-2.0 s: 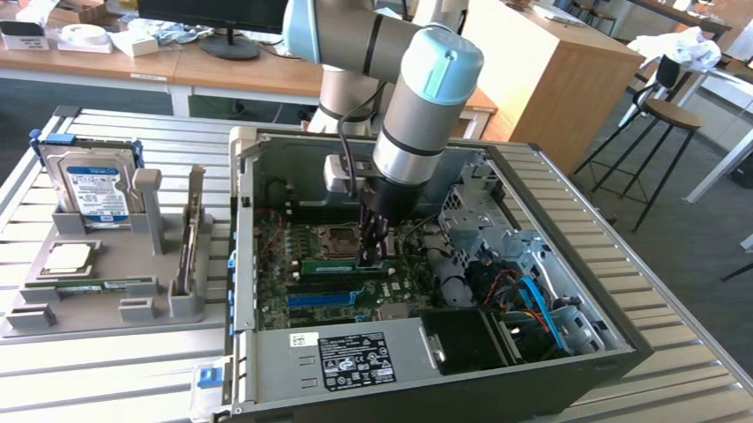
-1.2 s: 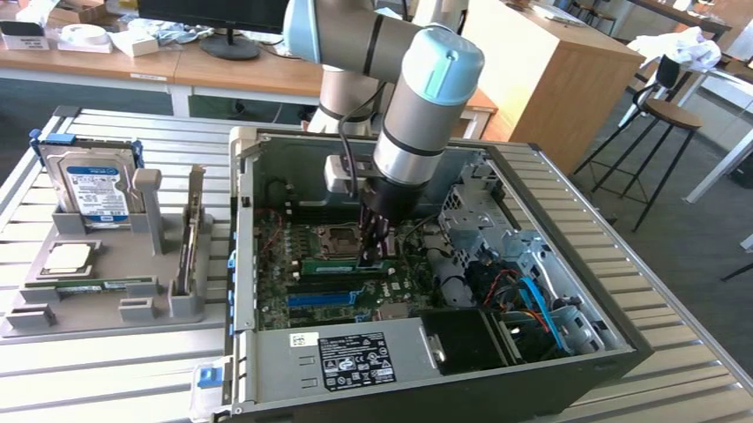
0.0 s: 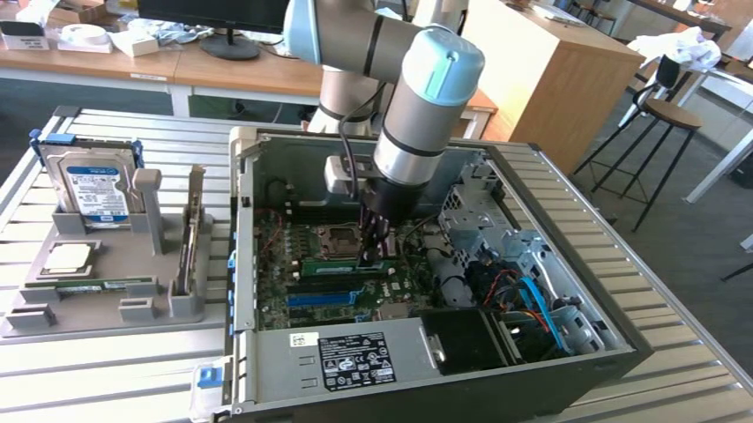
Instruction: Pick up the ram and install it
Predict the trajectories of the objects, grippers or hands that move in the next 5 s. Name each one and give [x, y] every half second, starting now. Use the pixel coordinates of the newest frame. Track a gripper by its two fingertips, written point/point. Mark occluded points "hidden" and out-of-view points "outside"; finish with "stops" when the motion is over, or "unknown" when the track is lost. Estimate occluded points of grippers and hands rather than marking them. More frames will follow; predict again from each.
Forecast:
gripper: [363, 263]/[363, 263] [362, 264]/[362, 265] [362, 264]/[362, 265] [362, 263]/[363, 266] [361, 258]/[364, 271] [360, 257]/[364, 271] [362, 253]/[365, 267] [364, 246]/[367, 261] [366, 238]/[370, 252] [369, 228]/[373, 243] [372, 219]/[376, 233]

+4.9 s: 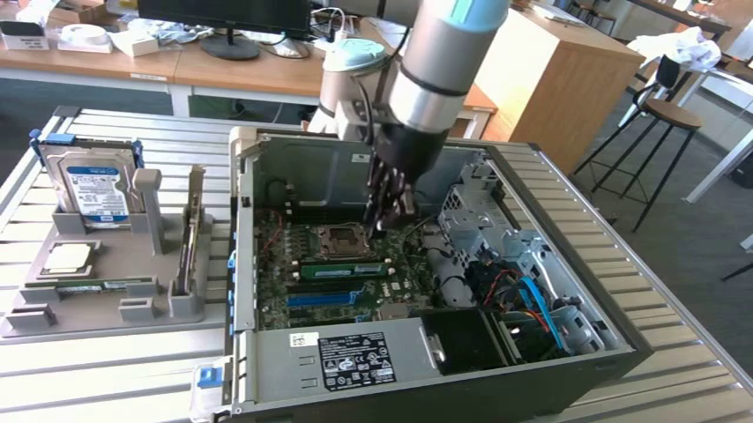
gripper: [371, 221]/[376, 235] [374, 211]/[379, 225] [377, 201]/[382, 215] [379, 194]/[384, 209] [379, 194]/[384, 208] [379, 194]/[384, 208] [379, 194]/[384, 208] [380, 199]/[382, 203] stops

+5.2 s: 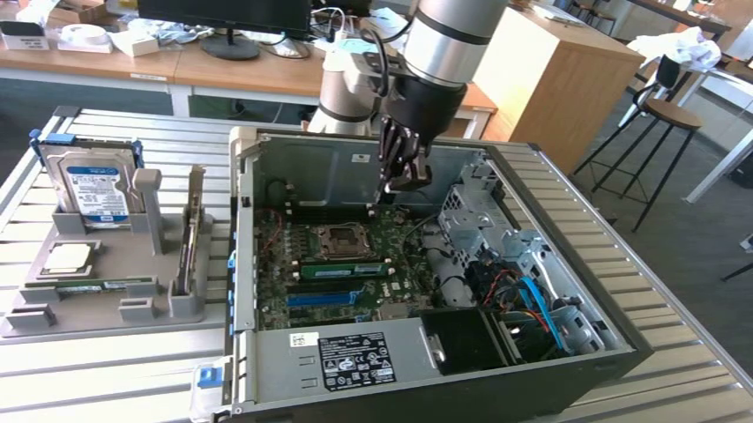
gripper: [383, 201]/[383, 201] [386, 201]/[386, 201] [391, 200]/[391, 200] [396, 200]/[396, 200] [400, 199]/[400, 199] [403, 198]/[403, 198] [405, 198]/[405, 198] [405, 198]/[405, 198] [405, 199]/[405, 199] [404, 201]/[404, 201] [403, 204]/[403, 204]

